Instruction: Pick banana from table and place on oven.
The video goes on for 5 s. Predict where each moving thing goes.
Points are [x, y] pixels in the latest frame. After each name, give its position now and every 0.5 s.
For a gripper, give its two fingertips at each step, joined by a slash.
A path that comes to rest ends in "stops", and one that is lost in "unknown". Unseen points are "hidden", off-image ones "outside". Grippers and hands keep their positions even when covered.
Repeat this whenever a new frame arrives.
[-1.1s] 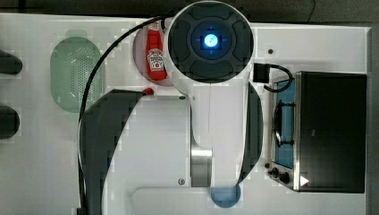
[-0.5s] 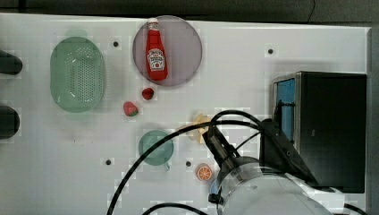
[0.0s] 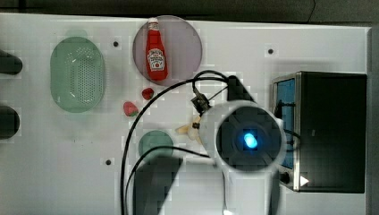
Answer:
peeled yellow banana: [197, 128] [197, 128] hidden hidden hidden hidden hidden [276, 83] hidden hidden hidden
gripper: [226, 141]/[205, 110] [212, 142]/[194, 119] [202, 134]/[186, 114] [199, 143]/[185, 126] [194, 132]/[188, 125] [194, 130]/[189, 124] [202, 132]/[194, 122] [257, 105]/[247, 90] [335, 128]/[326, 118] [352, 152]/[338, 140] [355, 138]/[328, 117]

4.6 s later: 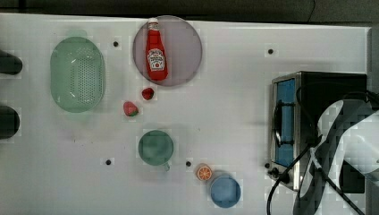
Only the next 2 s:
gripper: [353, 151]/[338, 139] [356, 137]/[328, 116] [355, 145]/[320, 121] [250, 128]/[216, 93] [185, 126]/[157, 95]

